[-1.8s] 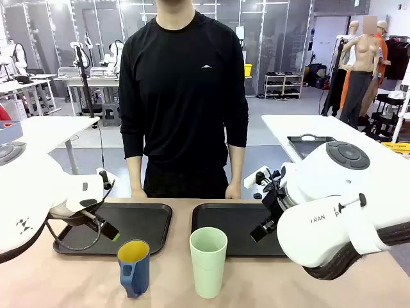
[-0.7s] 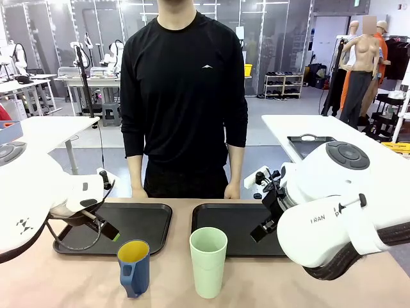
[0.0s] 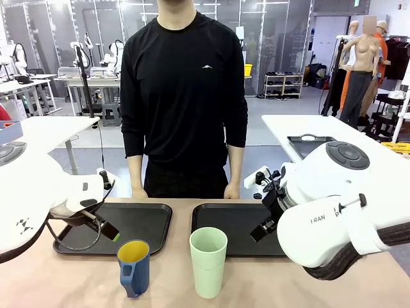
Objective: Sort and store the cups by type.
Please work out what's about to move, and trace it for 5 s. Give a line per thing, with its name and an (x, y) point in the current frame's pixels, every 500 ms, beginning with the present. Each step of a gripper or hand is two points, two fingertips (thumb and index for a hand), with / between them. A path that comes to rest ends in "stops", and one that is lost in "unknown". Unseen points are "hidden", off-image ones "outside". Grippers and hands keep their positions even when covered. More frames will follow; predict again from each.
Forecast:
hand on the right: (225, 201)/(231, 208) (225, 201)/(231, 208) (225, 201)/(231, 208) (226, 201)/(231, 208) (226, 201)/(231, 208) (226, 201)/(231, 208) (226, 201)/(231, 208) (226, 201)/(231, 208) (219, 175)/(226, 181) (211, 142)/(219, 148) (218, 66)/(230, 62)
robot's left gripper: (116, 236)/(96, 223) (116, 236)/(96, 223) (116, 236)/(96, 223) (116, 231)/(96, 217) (116, 193)/(94, 177) (118, 193)/(97, 176) (101, 193)/(79, 179) (75, 213)/(51, 205) (76, 216)/(51, 212) stops
robot's right gripper: (277, 221)/(255, 237) (277, 221)/(255, 237) (277, 221)/(255, 237) (275, 213)/(254, 230) (278, 172)/(253, 193) (278, 166)/(253, 190) (302, 169)/(275, 187) (324, 197)/(297, 206) (316, 207)/(290, 212) stops

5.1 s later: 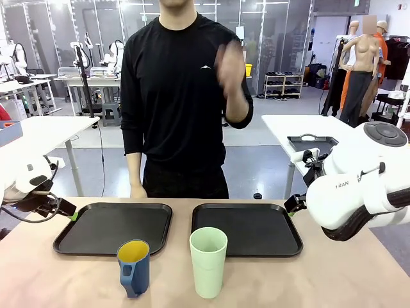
hand on the right: (220, 49)/(233, 42) (212, 102)/(223, 107) (204, 154)/(213, 173) (199, 187)/(208, 214) (200, 189)/(208, 216) (201, 191)/(208, 219) (200, 191)/(207, 219) stops
robot's right gripper: (317, 207)/(290, 212) (317, 207)/(290, 212) (317, 207)/(290, 212) (317, 207)/(290, 212) (317, 207)/(290, 212) (326, 199)/(301, 208) (341, 191)/(322, 211) (348, 195)/(334, 217) (345, 193)/(337, 219) (336, 198)/(345, 227) (336, 198)/(346, 228)

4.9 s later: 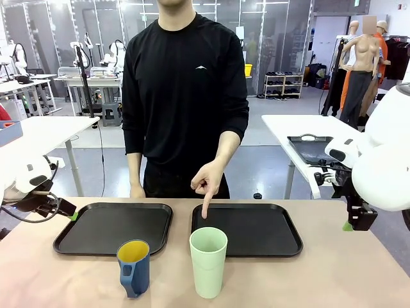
light green cup: (208, 261) (208, 261) (208, 261) (208, 261) (208, 261) (208, 261) (208, 261) (208, 261) (202, 262) (197, 261) (195, 261)
robot's right gripper: (335, 199)/(346, 228) (323, 209)/(335, 238) (290, 231)/(300, 259) (265, 236)/(271, 264) (252, 253)/(261, 282) (251, 254)/(260, 283) (247, 255)/(254, 283) (229, 259)/(233, 288) (214, 259)/(217, 288) (205, 252)/(207, 280) (198, 255)/(201, 282)

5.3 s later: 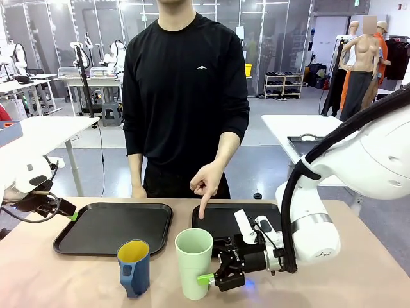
light green cup: (194, 262) (193, 263) (192, 261) (191, 259) (192, 259) (197, 253) (201, 251) stops
hand on the left: (145, 201)/(141, 209) (145, 201)/(141, 209) (145, 202)/(141, 210) (145, 202)/(141, 210) (145, 203)/(142, 210) (147, 205)/(143, 212) (147, 204)/(143, 212) (146, 198)/(141, 205) (145, 184)/(139, 187) (132, 99)/(124, 92) (128, 102)/(116, 104)
hand on the right: (196, 192)/(201, 219) (196, 192)/(201, 220) (195, 193)/(201, 220) (194, 186)/(199, 207) (190, 168)/(193, 175) (231, 193)/(236, 195) (229, 197)/(234, 202) (227, 199)/(232, 206) (225, 199)/(230, 206) (223, 199)/(228, 206) (222, 195)/(227, 199)
robot's right gripper: (193, 255)/(196, 281) (187, 257)/(190, 284) (181, 257)/(183, 280) (180, 255)/(180, 273) (182, 251)/(183, 274) (186, 245)/(188, 270) (194, 239)/(195, 264) stops

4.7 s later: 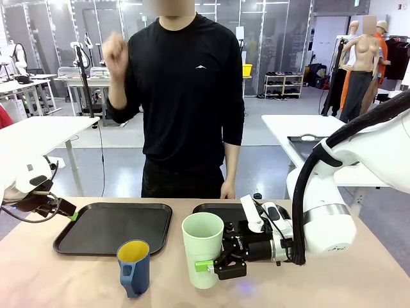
light green cup: (203, 249) (203, 249) (203, 249) (200, 241) (176, 219) (145, 202) (128, 195) (125, 197) (126, 203) stops
hand on the left: (124, 47)/(114, 33) (131, 138)/(117, 151) (136, 175)/(121, 199) (141, 174)/(127, 198) (143, 173)/(129, 197) (142, 174)/(128, 197) (141, 174)/(127, 197) (141, 174)/(127, 197) (141, 174)/(126, 197) (140, 175)/(126, 198) (142, 181)/(132, 198)
hand on the right: (222, 200)/(227, 207) (222, 192)/(226, 195) (221, 191)/(226, 192) (225, 195)/(230, 197) (230, 196)/(234, 199) stops
robot's right gripper: (192, 241)/(193, 266) (192, 241)/(193, 266) (192, 241)/(193, 266) (192, 238)/(193, 263) (169, 210)/(168, 232) (138, 193)/(134, 211) (121, 187)/(116, 203) (122, 190)/(114, 204) (125, 199)/(118, 213) (128, 199)/(119, 215) (132, 198)/(123, 213)

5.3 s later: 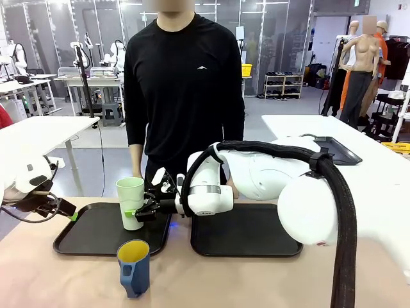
robot's right gripper: (135, 196)/(126, 211) (140, 200)/(130, 215) (150, 199)/(141, 213) (167, 195)/(158, 209) (172, 194)/(163, 208) (171, 194)/(163, 208) (171, 194)/(163, 208) (185, 196)/(177, 214) (225, 204)/(222, 228) (262, 205)/(261, 230) (274, 206)/(277, 232)

